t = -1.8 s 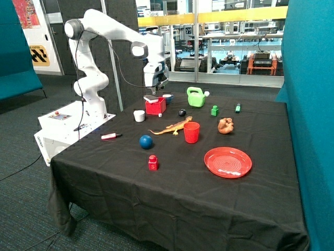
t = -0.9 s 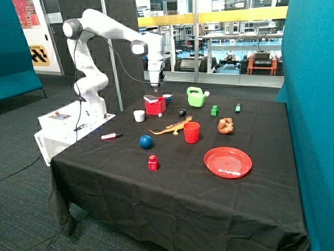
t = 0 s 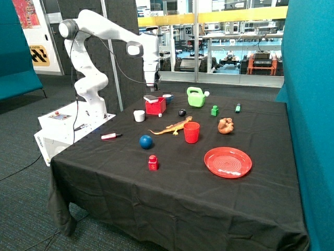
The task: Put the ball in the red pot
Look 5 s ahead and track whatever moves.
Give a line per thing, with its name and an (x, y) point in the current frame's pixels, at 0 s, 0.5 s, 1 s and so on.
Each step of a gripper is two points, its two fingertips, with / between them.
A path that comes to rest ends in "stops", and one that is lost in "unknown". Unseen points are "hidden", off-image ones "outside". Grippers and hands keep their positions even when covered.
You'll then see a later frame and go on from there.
gripper: (153, 91)/(154, 88) (145, 92)/(149, 89) (137, 93)/(144, 89) (137, 93)/(144, 90) (141, 93)/(147, 90) (143, 94)/(149, 90) (145, 95)/(151, 92) (147, 96)/(152, 93) (147, 98)/(153, 94) stops

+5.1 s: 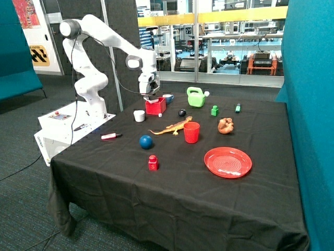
small dark book with white edges: (151, 99) (151, 99) (152, 99) (152, 97) (152, 94) (151, 91) (153, 91) (154, 93) (157, 96) (159, 103) (161, 109)
gripper: (149, 100)/(155, 96) (150, 101)/(155, 97) (151, 101)/(156, 97) (153, 100)/(154, 99) (153, 98)/(153, 97) (153, 92)/(153, 91) (152, 91)/(152, 91) (155, 93)/(156, 93) (159, 97)/(159, 97) (161, 104)/(162, 103) (162, 110)/(163, 110)

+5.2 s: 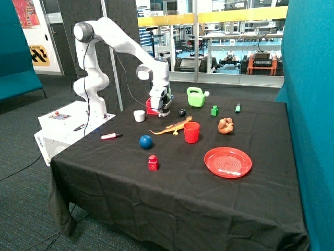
small dark book with white edges: (161, 111) (162, 115) (163, 115) (163, 115) (161, 115) (160, 115) (161, 114) (161, 113) (161, 115) (161, 119) (161, 119)

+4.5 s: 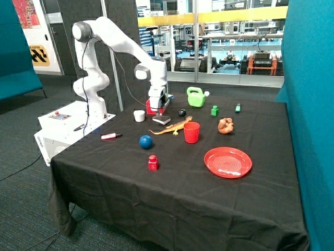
gripper: (159, 115)/(163, 110) (157, 113)/(162, 107) (155, 112)/(161, 107) (153, 116)/(159, 110) (150, 118)/(157, 112) (146, 121)/(154, 115) (141, 126)/(150, 119) (135, 129)/(146, 122) (129, 131)/(142, 125) (129, 133)/(142, 127) (132, 138)/(145, 132)

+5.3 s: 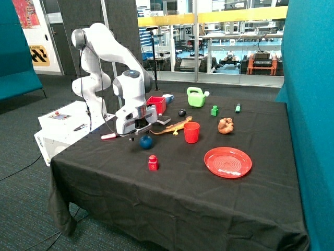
blue ball: (146, 142) (146, 142) (146, 142) (146, 142) (146, 141) (147, 141) (148, 134) (151, 122) (155, 109) (160, 99) (162, 93)
gripper: (133, 139)/(146, 133) (135, 141)/(147, 135) (135, 142)/(148, 136) (137, 143)/(149, 137) (141, 142)/(146, 138) (143, 140)/(145, 139) (145, 133)/(147, 131) (148, 121)/(149, 120) (153, 108)/(154, 107) (158, 99)/(159, 98) (162, 92)/(162, 91)

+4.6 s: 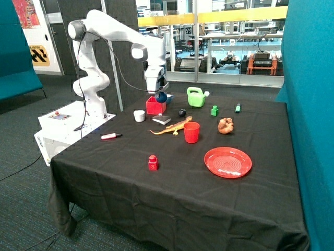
blue ball: (161, 97) (163, 92) (165, 87) (163, 86) (161, 85) (159, 88) (157, 92) (156, 95) (155, 98) stops
gripper: (159, 97)/(160, 96) (162, 91)/(163, 90) (164, 88)/(164, 87) (162, 85)/(162, 85) (161, 85)/(161, 84) (159, 88)/(158, 87) (156, 92)/(156, 91) (156, 96)/(156, 95) (154, 99)/(154, 98) stops

